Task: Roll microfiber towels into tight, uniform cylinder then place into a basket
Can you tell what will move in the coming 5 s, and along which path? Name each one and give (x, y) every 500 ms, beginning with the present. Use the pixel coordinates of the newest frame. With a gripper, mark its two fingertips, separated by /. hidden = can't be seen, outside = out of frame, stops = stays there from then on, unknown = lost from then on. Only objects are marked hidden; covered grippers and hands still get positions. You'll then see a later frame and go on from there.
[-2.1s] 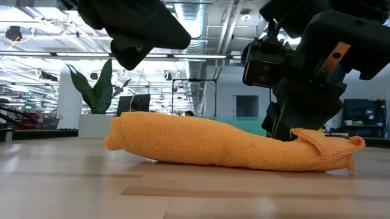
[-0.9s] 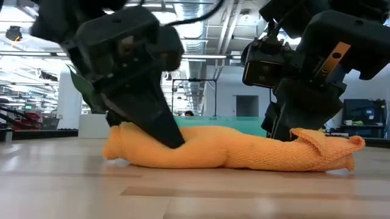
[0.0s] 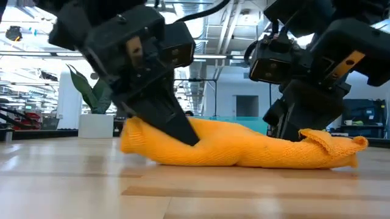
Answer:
orange rolled microfiber towel: (241, 145) (233, 128) (225, 110) (220, 106) (219, 120) (219, 128) (219, 131) stops
robot's left gripper: (194, 147)/(195, 145) (208, 108)/(208, 108) (213, 82)/(214, 81) (203, 109)/(204, 109) (202, 118)/(203, 118) (199, 121)/(202, 123) (199, 115)/(203, 118) (194, 92)/(196, 89) (149, 66)/(145, 55) (98, 30)/(83, 14) (94, 47)/(79, 32)
robot's right gripper: (282, 156)/(281, 157) (260, 115)/(260, 115) (240, 86)/(240, 87) (236, 108)/(236, 108) (238, 118)/(238, 118) (239, 120)/(240, 118) (242, 113)/(244, 112) (276, 94)/(274, 95) (297, 44)/(289, 52) (306, 5)/(295, 16) (311, 43)/(305, 51)

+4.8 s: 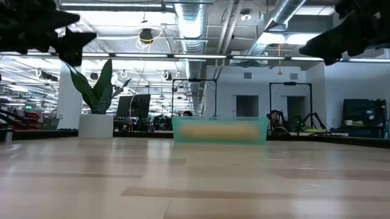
robot's left gripper: (95, 30)/(79, 15) (93, 49)/(77, 33) stops
robot's right gripper: (306, 35)/(299, 44) (316, 46)/(309, 55) (310, 53)/(306, 60) stops

